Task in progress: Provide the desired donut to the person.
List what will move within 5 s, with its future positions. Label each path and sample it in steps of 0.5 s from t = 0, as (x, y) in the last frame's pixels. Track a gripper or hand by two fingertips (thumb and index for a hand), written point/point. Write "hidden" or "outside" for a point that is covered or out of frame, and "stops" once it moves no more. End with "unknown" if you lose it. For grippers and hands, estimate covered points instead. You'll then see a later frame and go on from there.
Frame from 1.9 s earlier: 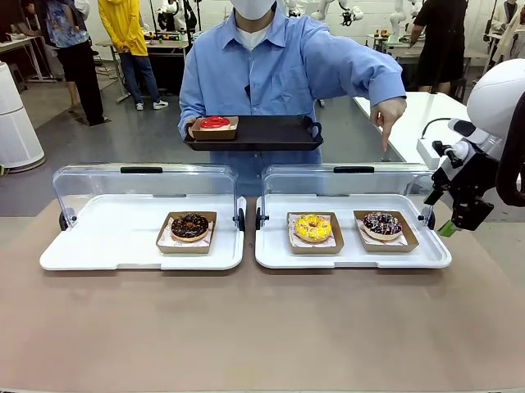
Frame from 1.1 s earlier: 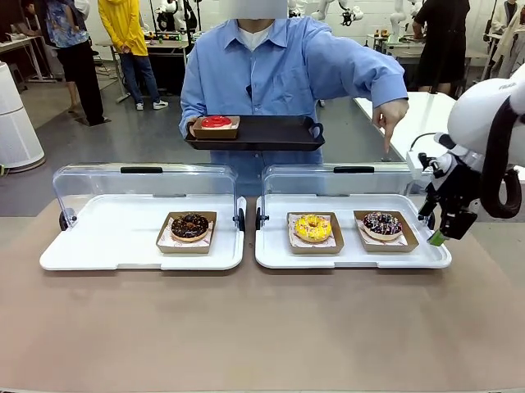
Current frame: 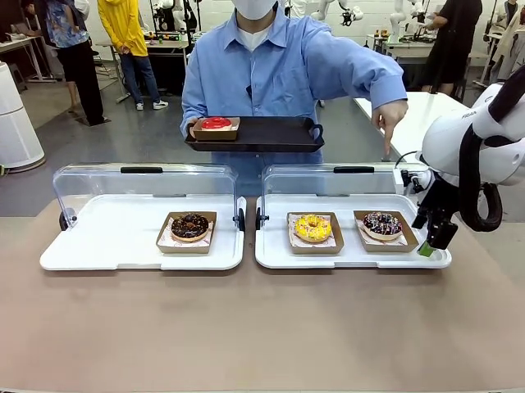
hand on the right: (378, 129)/(387, 156) (378, 129)/(387, 157) (380, 129)/(389, 158) (380, 128)/(389, 158) (380, 128)/(389, 158) (381, 128)/(389, 158) (381, 128)/(389, 158) (381, 128)/(388, 158) (381, 127)/(388, 154) (381, 126)/(389, 147) (363, 117)/(377, 123)
robot's right gripper: (418, 228)/(424, 254) (414, 235)/(423, 260) (410, 232)/(417, 255) (411, 233)/(417, 255) (406, 234)/(412, 256) (406, 236)/(412, 258) (406, 248)/(408, 254) (406, 251)/(407, 252) (405, 249)/(405, 249) (409, 248)/(409, 248) (418, 249)/(418, 249)

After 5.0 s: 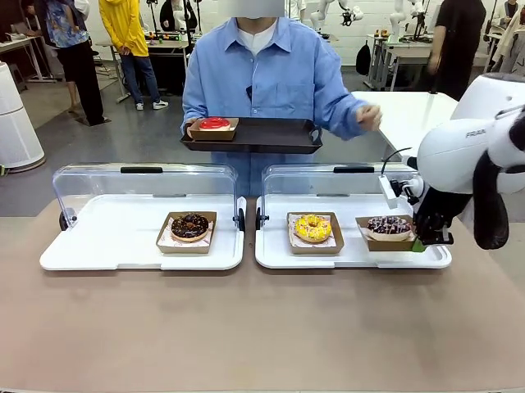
white-sprinkled chocolate donut in paper box: (389, 233) (407, 201) (417, 170) (416, 168) (415, 166) (413, 165) (413, 165) (401, 148) (358, 123) (311, 125) (295, 130)
black serving tray: (252, 135) (256, 137) (254, 132) (252, 138) (250, 143) (248, 149) (249, 154) stops
red glazed donut in paper box: (214, 129) (217, 129) (217, 124) (211, 130) (206, 136) (200, 142) (200, 146) (199, 147) (200, 147) stops
hand on the left: (195, 120)/(189, 135) (198, 121)/(194, 138) (197, 115)/(192, 131) (189, 120)/(184, 138) (182, 125)/(177, 145) (175, 130)/(169, 151) (173, 134)/(168, 154) (172, 134)/(167, 155) (173, 134)/(168, 154) (175, 132)/(170, 153) (177, 129)/(171, 151)
hand on the right: (363, 117)/(377, 123) (313, 124)/(318, 142) (311, 122)/(317, 138) (314, 124)/(320, 143) (317, 127)/(323, 148) (320, 129)/(326, 153) (320, 133)/(328, 159) (321, 135)/(328, 161) (322, 135)/(330, 161) stops
robot's right gripper: (418, 249)/(418, 249) (440, 218)/(440, 219) (451, 182)/(452, 182) (446, 174)/(447, 175) (447, 174)/(447, 174) (447, 174)/(447, 174) (447, 174)/(447, 174) (442, 167)/(442, 167) (386, 121)/(387, 121) (335, 134)/(335, 134) (317, 138)/(317, 139)

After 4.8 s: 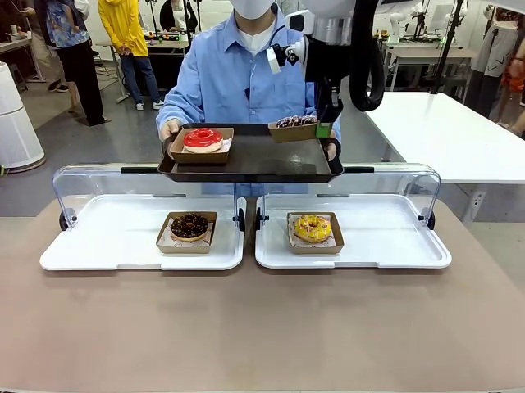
white-sprinkled chocolate donut in paper box: (296, 129) (293, 133) (290, 138) (289, 142) (289, 144) (289, 147) (288, 146) (288, 144) (291, 137) (308, 124) (353, 119)
black serving tray: (251, 153) (252, 151) (252, 150) (252, 150) (250, 150) (249, 151) (248, 150) (246, 149) (252, 141) (275, 128) (326, 128)
red glazed donut in paper box: (202, 144) (203, 143) (204, 141) (204, 142) (202, 143) (201, 144) (199, 143) (198, 140) (205, 134) (231, 122) (292, 125)
hand on the left: (176, 130)/(171, 152) (177, 128)/(172, 150) (178, 127)/(173, 148) (178, 127)/(173, 148) (176, 129)/(172, 150) (175, 131)/(170, 151) (173, 131)/(168, 151) (172, 128)/(167, 148) (181, 121)/(175, 140) (208, 111)/(203, 128) (264, 118)/(268, 134)
hand on the right: (325, 133)/(331, 158) (326, 132)/(331, 157) (327, 131)/(331, 155) (326, 131)/(331, 155) (324, 131)/(329, 155) (323, 132)/(328, 155) (320, 130)/(326, 154) (318, 127)/(325, 151) (319, 121)/(326, 144) (331, 113)/(340, 131) (346, 106)/(353, 117)
robot's right gripper: (321, 135)/(322, 135) (312, 145)/(312, 146) (311, 148)/(311, 148) (311, 144)/(313, 153) (310, 140)/(314, 154) (310, 135)/(316, 154) (313, 134)/(321, 153) (373, 142)/(391, 163) (415, 153)/(438, 178) stops

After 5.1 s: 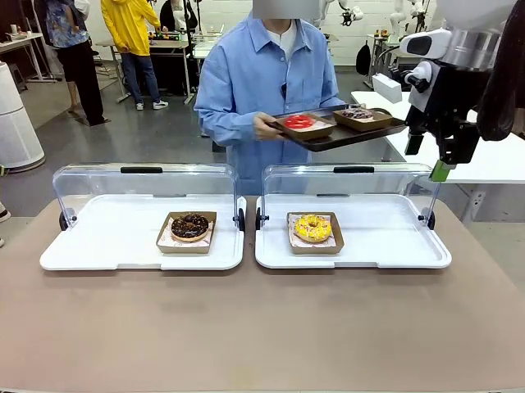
white-sprinkled chocolate donut in paper box: (362, 118) (361, 111) (360, 105) (383, 105) (409, 112) (427, 120) (438, 126) (441, 129) stops
black serving tray: (336, 128) (350, 121) (363, 114) (389, 115) (418, 122) (441, 131) (450, 137) stops
red glazed donut in paper box: (304, 126) (332, 123) (360, 119) (391, 121) (423, 128) (447, 137) (457, 144) stops
hand on the left: (276, 120)/(281, 135) (314, 121)/(318, 134) (353, 123)/(356, 132) (387, 126)/(390, 133) (424, 136)/(423, 142) (454, 147)/(455, 154) (464, 152)/(472, 160) (462, 153)/(470, 161) (461, 153)/(467, 161) stops
hand on the right: (349, 105)/(356, 114) (345, 100)/(346, 108) (340, 96)/(337, 102) (361, 97)/(355, 103) (384, 104)/(380, 109) (403, 112)/(398, 118) (415, 117)/(411, 122) (419, 119)/(416, 123) stops
robot's right gripper: (413, 155)/(437, 179) (413, 155)/(437, 179) (413, 154)/(436, 177) (444, 122)/(466, 127) (483, 117)/(512, 130) (487, 140)/(508, 157) (489, 139)/(511, 156) (480, 150)/(495, 167) (474, 154)/(489, 173) stops

